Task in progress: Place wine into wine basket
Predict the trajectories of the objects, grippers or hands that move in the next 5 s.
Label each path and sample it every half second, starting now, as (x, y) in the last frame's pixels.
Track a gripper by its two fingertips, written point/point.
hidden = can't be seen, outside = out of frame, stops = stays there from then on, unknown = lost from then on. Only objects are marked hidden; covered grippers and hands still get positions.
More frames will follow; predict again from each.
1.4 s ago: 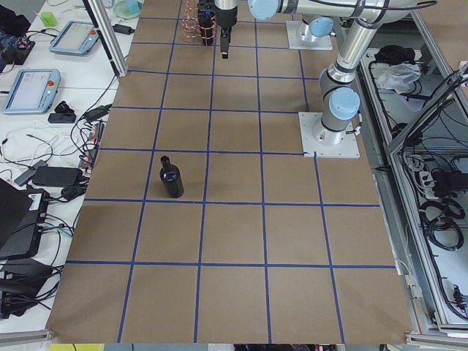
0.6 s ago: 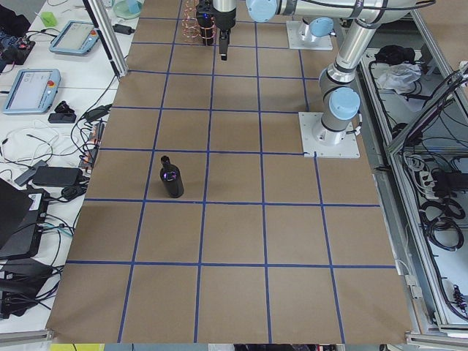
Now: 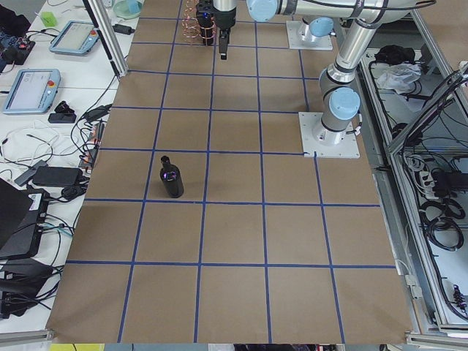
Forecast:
dark wine bottle: (171, 178) (171, 178) (171, 178) (171, 178) (171, 178) (171, 178) (171, 178) (171, 178) (171, 178) (172, 171) (175, 149)
robot's left gripper: (224, 60)/(227, 45) (222, 64)/(225, 49) (209, 93)/(213, 76) (195, 128)/(200, 109) (180, 154)/(185, 134) (166, 168)/(172, 147) (163, 173)/(167, 152) (164, 174)/(167, 156) (165, 173)/(168, 158) (168, 170)/(169, 163) (166, 152)/(168, 145)

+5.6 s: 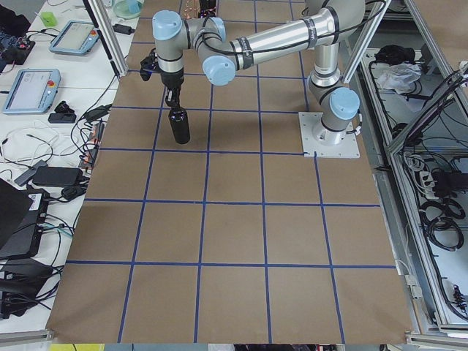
dark wine bottle: (178, 124) (196, 102) (212, 90) (225, 86) (232, 85) stops
robot's left gripper: (175, 110)/(177, 104) (193, 86)/(194, 81) (214, 70)/(214, 65) (227, 69)/(227, 64) (230, 73)/(230, 68) (230, 75)/(230, 70) (229, 75)/(230, 66) (218, 64)/(218, 49) (208, 81)/(208, 65) (207, 97)/(207, 80) (208, 100)/(208, 83)
robot's right gripper: outside outside outside outside outside outside outside outside outside outside (230, 19)/(234, 10)

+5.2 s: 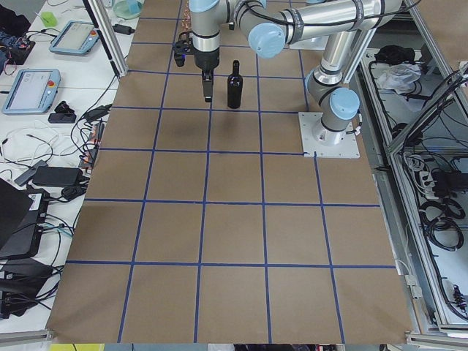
dark wine bottle: (235, 87) (235, 87) (235, 87) (235, 87) (235, 87) (235, 87) (235, 87) (235, 87) (235, 81) (233, 62) (227, 28)
robot's right gripper: (232, 29)/(237, 20) (240, 53)/(248, 44) (244, 68)/(250, 57) (243, 72)/(246, 60) (239, 75)/(241, 64) (239, 75)/(239, 65) (236, 73)/(237, 66) (235, 73)/(236, 68) (236, 72)/(236, 68) (234, 42)/(235, 38) (225, 3)/outside

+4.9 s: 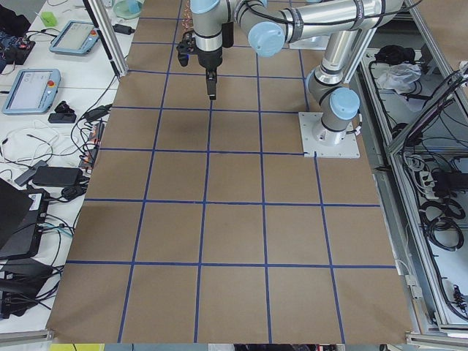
robot's left gripper: (213, 99)/(213, 82) (214, 79)/(213, 63) (220, 61)/(219, 46) (227, 61)/(227, 46) stops
robot's right gripper: (226, 10)/(226, 6) outside outside outside outside outside outside outside outside outside outside

